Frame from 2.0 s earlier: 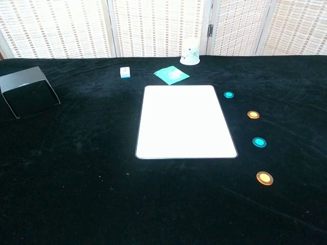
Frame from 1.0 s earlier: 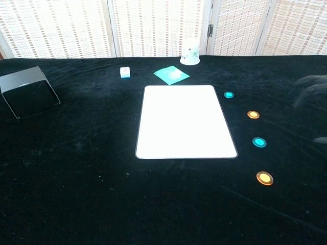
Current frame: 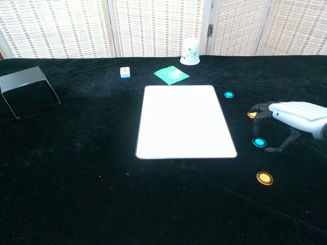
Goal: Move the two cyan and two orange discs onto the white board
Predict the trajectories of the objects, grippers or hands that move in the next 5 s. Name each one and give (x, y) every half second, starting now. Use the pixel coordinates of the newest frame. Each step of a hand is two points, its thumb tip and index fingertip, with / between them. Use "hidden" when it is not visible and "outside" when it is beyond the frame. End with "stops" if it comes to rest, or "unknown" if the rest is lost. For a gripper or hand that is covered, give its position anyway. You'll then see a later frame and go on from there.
cyan disc: (260, 142) (258, 141) (261, 139) (238, 131) (201, 132) (182, 143) stops
robot hand: (266, 150)/(255, 135) (260, 148)/(253, 137) (263, 145)/(256, 136) (239, 138)/(232, 128) (206, 134)/(194, 117) (194, 135)/(172, 102) (240, 88)/(228, 68) (242, 88)/(235, 73) (234, 97)/(227, 88) (230, 99)/(226, 91) (230, 99)/(225, 92)

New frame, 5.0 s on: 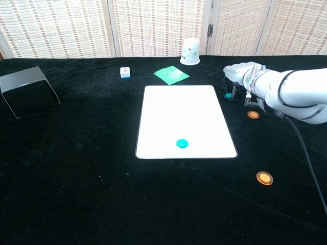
cyan disc: (228, 95) (223, 92) (213, 111) (207, 136) (199, 140) stops
robot hand: (230, 99)/(225, 92) (224, 96)/(219, 89) (216, 116)/(207, 108) (212, 142)/(201, 134) (203, 146)/(193, 137) (204, 145)/(190, 135) (214, 135)/(194, 118) (267, 155)/(244, 136) (279, 181)/(257, 157) (275, 187)/(257, 171) (270, 183)/(253, 169)

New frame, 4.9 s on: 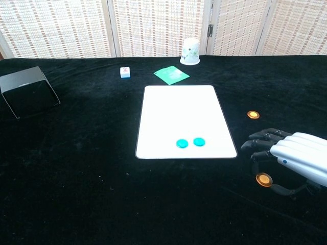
orange disc: (264, 180) (246, 154) (201, 116) (183, 116) (176, 116) stops
orange disc: (253, 115) (253, 115) (253, 115) hidden (253, 115) (253, 115) (253, 115) (253, 115) (254, 114) (237, 109) (202, 110)
robot hand: (272, 187)/(255, 174) (253, 161)/(238, 148) (206, 121)/(195, 111) (188, 116)/(176, 102) (201, 104)/(189, 90) (243, 104)/(232, 91) (261, 116)/(252, 106) (257, 120)/(250, 110) (256, 119)/(249, 111) (239, 114)/(232, 106) (204, 116)/(197, 107)

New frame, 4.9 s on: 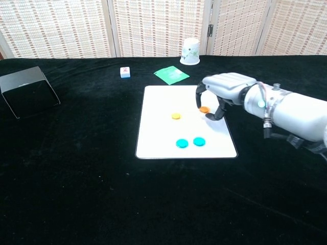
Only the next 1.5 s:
orange disc: (204, 110) (194, 111) (190, 114) (190, 115)
robot hand: (206, 115)/(199, 107) (196, 116)/(189, 108) (193, 118)/(184, 109) (203, 102)/(190, 88)

